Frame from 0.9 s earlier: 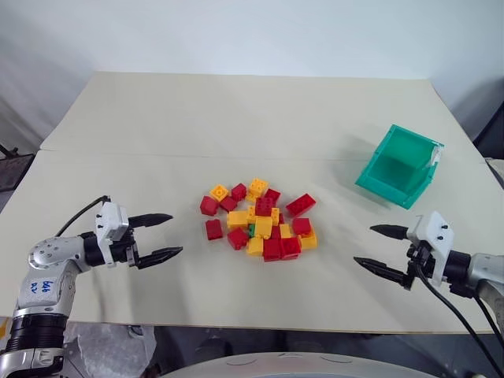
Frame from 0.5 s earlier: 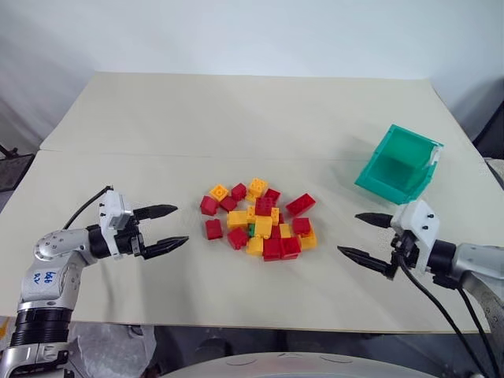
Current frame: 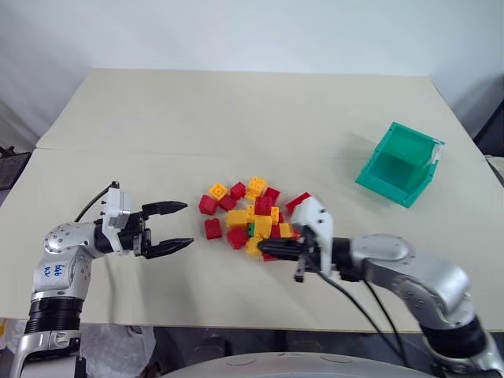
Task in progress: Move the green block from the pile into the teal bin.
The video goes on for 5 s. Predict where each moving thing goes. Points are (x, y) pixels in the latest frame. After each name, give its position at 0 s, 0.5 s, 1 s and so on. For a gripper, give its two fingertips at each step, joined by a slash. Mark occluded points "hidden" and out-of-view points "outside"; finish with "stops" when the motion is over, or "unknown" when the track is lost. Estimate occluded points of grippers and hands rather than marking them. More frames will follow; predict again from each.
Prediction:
green block: (259, 229) hidden (260, 228) (260, 228) (262, 230) (264, 231) (258, 230) (256, 220) (254, 218) (276, 192) (370, 163)
small yellow block: (254, 246) (256, 246) (255, 245) (255, 245) (257, 246) (259, 248) (251, 247) (249, 234) stops
small red block: (238, 238) (239, 237) (237, 237) (237, 237) (239, 238) (241, 238) (234, 237) (230, 235) (226, 236) (229, 238) (230, 237)
small red block: hidden hidden (323, 235) (333, 232) (336, 233) (338, 234) (330, 230) (329, 229) (329, 230) (336, 232) (337, 232)
left gripper: (188, 205)/(194, 240) (192, 210)/(194, 247) (193, 207)/(197, 244) (194, 207)/(198, 243) (195, 210)/(200, 247) (195, 213)/(201, 250) (196, 210)/(203, 247) (195, 207)/(203, 243) (195, 205)/(204, 241) (215, 196)/(224, 232) (250, 174)/(261, 208)
right gripper: (257, 243)/(257, 246) (244, 219)/(244, 222) (299, 199)/(298, 207) (368, 204)/(358, 239) (318, 211)/(312, 247) (268, 219)/(266, 255) (256, 217)/(256, 255) (256, 206)/(257, 237) (253, 206)/(253, 231) (276, 184)/(273, 203) (367, 157)/(364, 169)

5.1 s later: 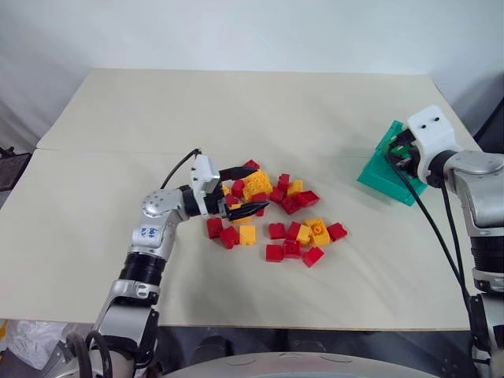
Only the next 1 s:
green block: (395, 159) hidden (402, 178)
left gripper: (257, 169)/(269, 202) (241, 161)/(257, 187) (172, 198)/(186, 221)
right gripper: (391, 153)/(390, 164) (396, 142)/(370, 150) (352, 207)/(343, 235)

